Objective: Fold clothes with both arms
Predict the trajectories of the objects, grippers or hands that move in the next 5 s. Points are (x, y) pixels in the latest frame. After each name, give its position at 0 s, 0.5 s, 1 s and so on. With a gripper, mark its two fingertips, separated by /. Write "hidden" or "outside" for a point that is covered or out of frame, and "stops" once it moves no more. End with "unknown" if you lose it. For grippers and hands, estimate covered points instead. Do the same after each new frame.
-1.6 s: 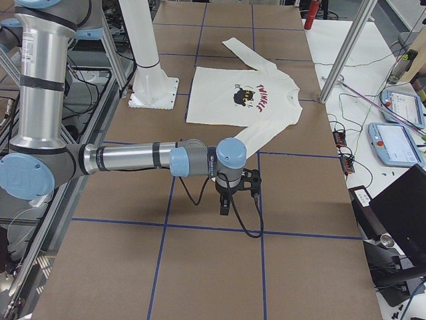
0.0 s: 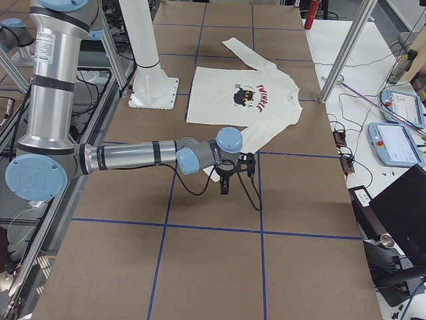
robot's right gripper: (223, 171)/(223, 190) (215, 164)/(214, 181) (214, 166)/(213, 183) (216, 168)/(215, 185) (216, 172)/(214, 188) (216, 173)/(214, 187) (216, 176)/(215, 181) (217, 165)/(217, 165) (237, 119)/(237, 119) (258, 77)/(258, 77) (255, 61)/(255, 61)

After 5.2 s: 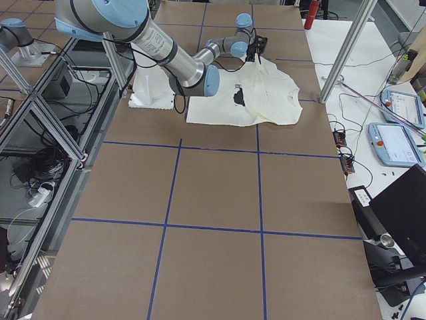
robot's left gripper: outside outside outside/(242, 1) (244, 14)/(240, 17) (238, 27)/(237, 31) (236, 32)/(235, 36) (235, 36)/(235, 39) (235, 37)/(234, 41) stops
robot's right gripper: (253, 61)/(253, 61) (249, 62)/(248, 62) (249, 60)/(248, 62) (249, 53)/(245, 65) (242, 72)/(236, 84) (243, 94)/(237, 108) (242, 105)/(237, 119) (242, 106)/(237, 121) (242, 106)/(237, 121) (242, 107)/(237, 121) (245, 109)/(240, 124)

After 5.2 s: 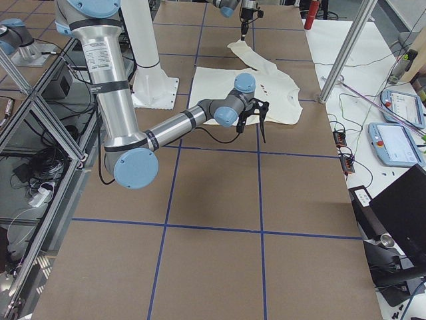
robot's left gripper: (242, 42)/(242, 42) (252, 48)/(253, 48) (252, 80)/(252, 80) (249, 99)/(250, 99) (246, 102)/(248, 103) (239, 83)/(241, 83) (239, 69)/(240, 69) stops
robot's right gripper: (246, 116)/(241, 131) (246, 127)/(241, 143) (246, 132)/(241, 148) (246, 133)/(241, 149) (247, 131)/(242, 147) (235, 118)/(230, 132) (210, 108)/(203, 121) (200, 113)/(191, 123) (195, 116)/(187, 124) (192, 119)/(184, 126) (188, 121)/(188, 122)

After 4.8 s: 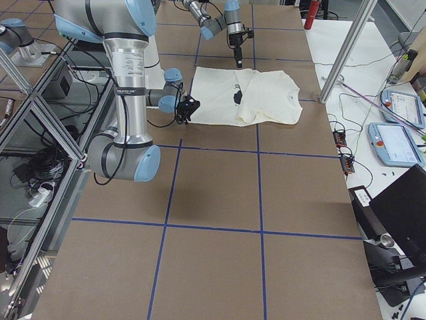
robot's left gripper: (239, 69)/(240, 69) (238, 68)/(240, 69) (217, 68)/(220, 70) (204, 61)/(207, 65) (199, 64)/(202, 69) (197, 66)/(199, 70) (196, 68)/(197, 70) (195, 68)/(195, 68) (189, 62)/(189, 62) (189, 57)/(189, 57) (217, 53)/(217, 53)
robot's right gripper: (189, 121)/(187, 123) (188, 119)/(188, 120) (187, 117)/(187, 118) (187, 118)/(186, 118) (187, 118)/(186, 119) (187, 118)/(186, 118) (187, 118)/(186, 118) (186, 117)/(186, 117) (181, 115)/(181, 115) (187, 112)/(186, 112) (214, 109)/(213, 110)

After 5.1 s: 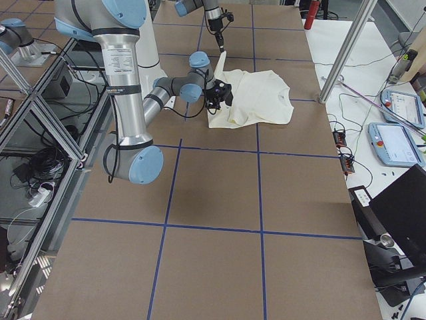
white long-sleeved printed shirt: (248, 96) (252, 96) (256, 97) (260, 97) (261, 98) (261, 98) (261, 99) (261, 99) (261, 99) (260, 98) (251, 101)
robot's left gripper: (222, 53)/(222, 53) (247, 56)/(247, 56) (260, 61)/(260, 61) (264, 65)/(264, 65) (265, 65)/(265, 65) (267, 62)/(269, 64) (268, 60)/(270, 62) (267, 58)/(269, 61) (267, 59)/(269, 61) (267, 58)/(269, 61) (266, 55)/(268, 57)
robot's right gripper: (219, 109)/(219, 109) (252, 111)/(252, 112) (268, 118)/(268, 118) (275, 121)/(275, 121) (278, 123)/(278, 123) (279, 120)/(275, 125) (258, 114)/(253, 121) (243, 117)/(236, 125) (240, 121)/(234, 128) (237, 125)/(236, 125) (221, 118)/(220, 118)

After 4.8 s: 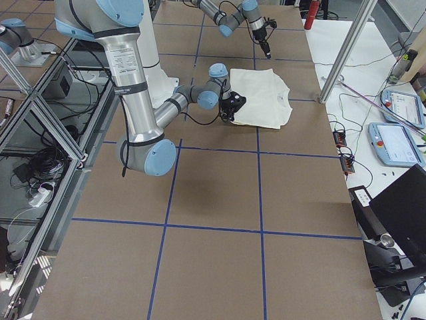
white long-sleeved printed shirt: (260, 98) (238, 105) (216, 112) (204, 116) (204, 116) (204, 116) (205, 116) (212, 112) (227, 106) (241, 100) (242, 99)
robot's left gripper: (267, 57)/(269, 59) (264, 53)/(266, 55) (254, 55)/(256, 55) (234, 66)/(237, 67) (215, 78)/(219, 81) (214, 81)/(217, 84) (216, 83)/(217, 84) (228, 76)/(228, 77) (259, 72)/(260, 72) (276, 72)/(276, 72) (266, 65)/(269, 66)
robot's right gripper: (232, 121)/(232, 121) (194, 112)/(193, 112) (159, 106)/(157, 108) (181, 99)/(171, 111) (208, 103)/(198, 115) (211, 104)/(200, 116) (211, 106)/(201, 118) (212, 106)/(201, 118) (212, 102)/(202, 114) (214, 95)/(204, 107) (209, 99)/(200, 110)

